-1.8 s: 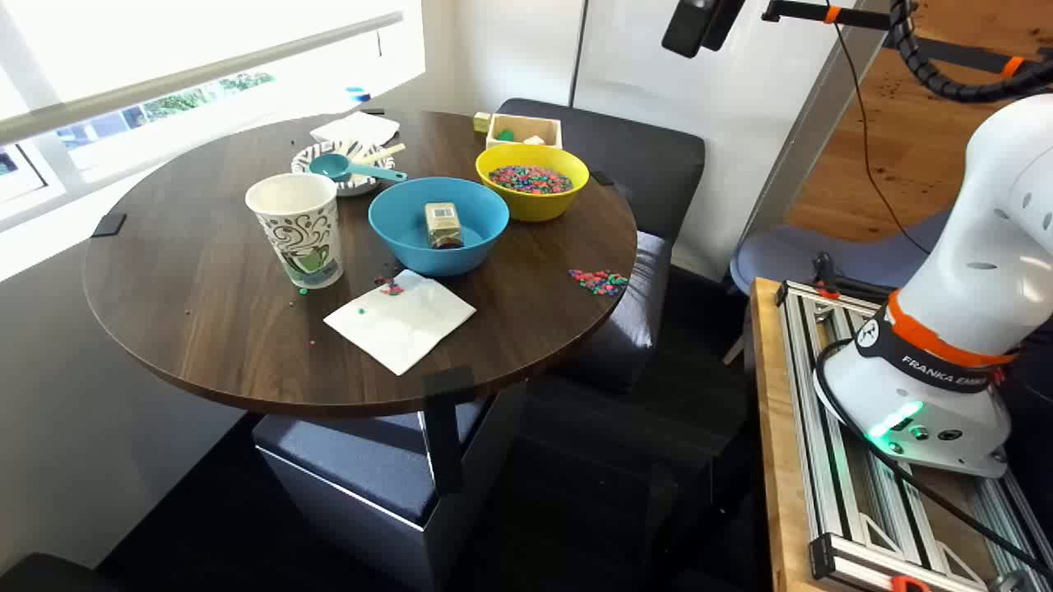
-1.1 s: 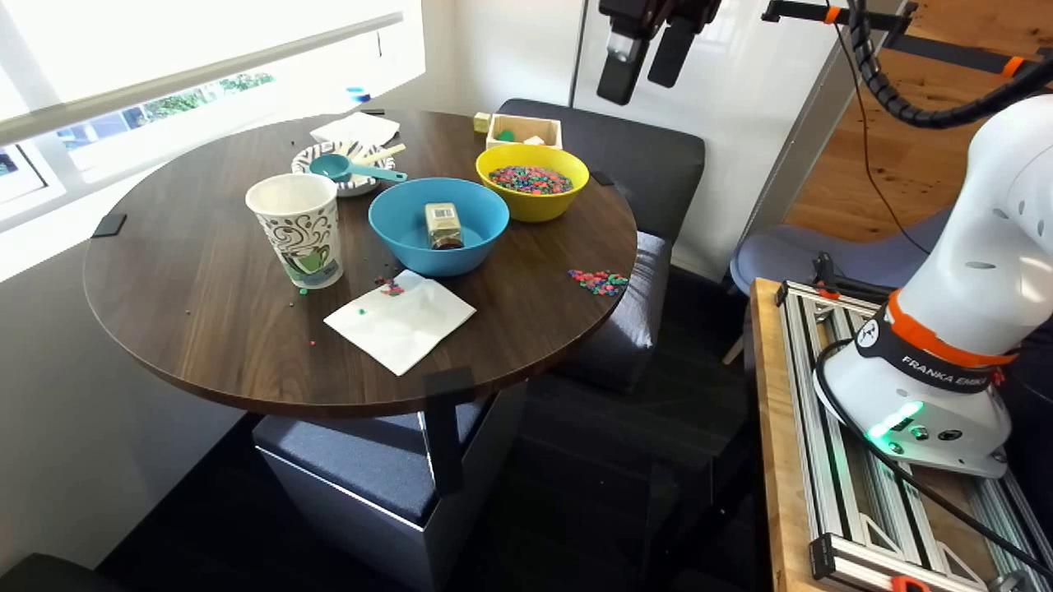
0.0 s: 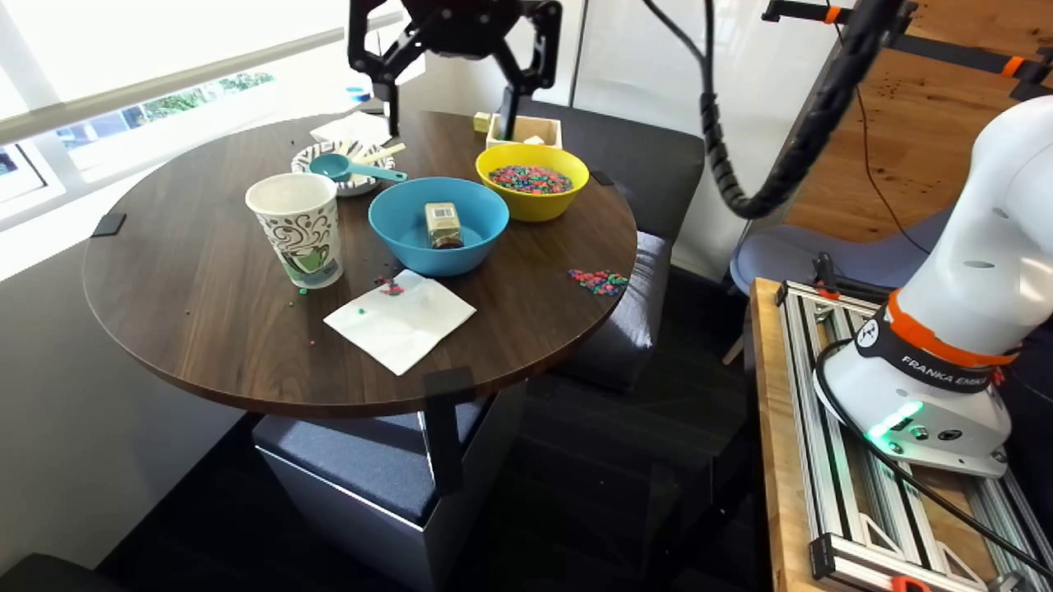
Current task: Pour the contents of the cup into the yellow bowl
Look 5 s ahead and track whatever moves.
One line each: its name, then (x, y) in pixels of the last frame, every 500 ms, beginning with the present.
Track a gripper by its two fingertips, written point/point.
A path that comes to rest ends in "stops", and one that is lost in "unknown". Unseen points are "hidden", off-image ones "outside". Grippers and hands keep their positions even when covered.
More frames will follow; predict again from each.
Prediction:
white patterned paper cup: (298, 229) (298, 229) (298, 229) (298, 229) (298, 229) (296, 227) (285, 217) (292, 168) (338, 54) (405, 29) (435, 28)
gripper: (502, 135)/(401, 132) (470, 134)/(366, 126) (443, 143)/(350, 137) (380, 179)/(294, 175) (376, 183)/(292, 180) (358, 206)/(314, 206) (340, 218)/(337, 218) (309, 156)/(306, 156) (391, 24)/(388, 23) (437, 8)/(434, 7) (468, 2)/(465, 2)

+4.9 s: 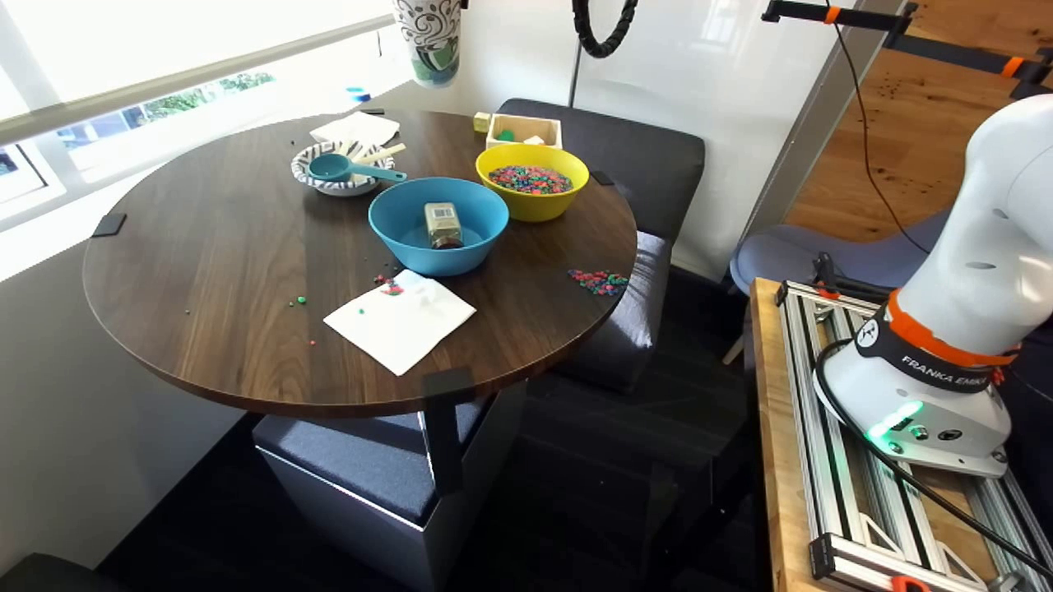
white patterned paper cup: (429, 28) (474, 29) (519, 29) (546, 36) (576, 60) (576, 67) hidden hidden hidden hidden (567, 16)
gripper: (463, 3)/(460, 3) outside outside outside (598, 35)/(597, 37) (596, 36)/(595, 38) (585, 51)/(583, 53) (579, 49)/(578, 51) (562, 36)/(562, 38) (557, 19)/(556, 21) (559, 0)/(558, 2)

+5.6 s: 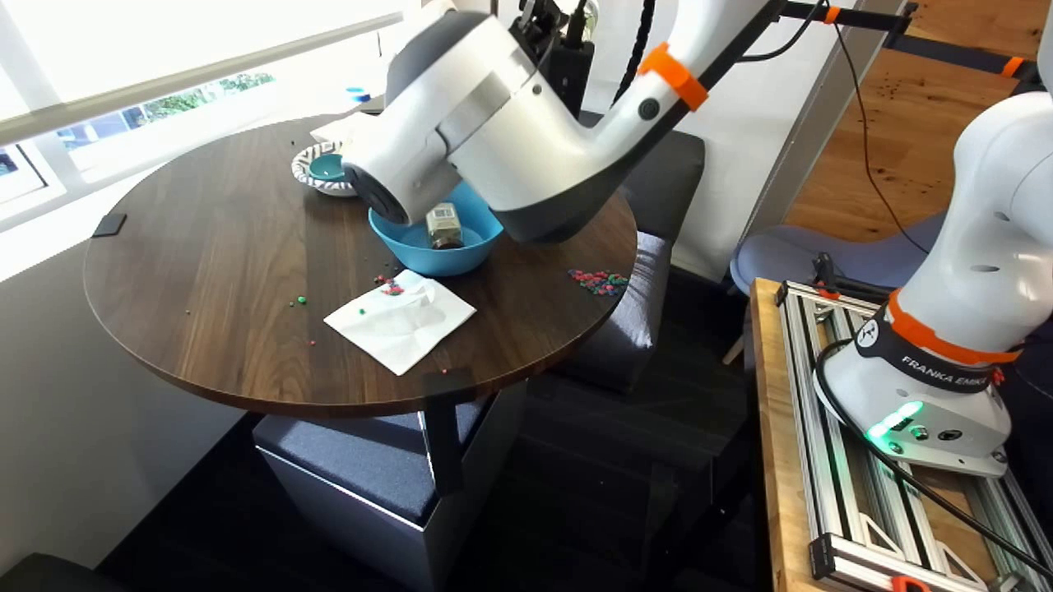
white patterned paper cup: (574, 3) (594, 3) (600, 19) (588, 50) (543, 82) (429, 139) (319, 188) (255, 217) (226, 203) (272, 191) (281, 209)
gripper: (559, 13)/(559, 15) outside outside (602, 11)/(601, 13) (583, 23)/(582, 25) (447, 111)/(445, 113) (368, 165)/(365, 166) (291, 190)/(288, 190) (269, 177)/(266, 178) (310, 175)/(307, 176) (326, 188)/(293, 189)

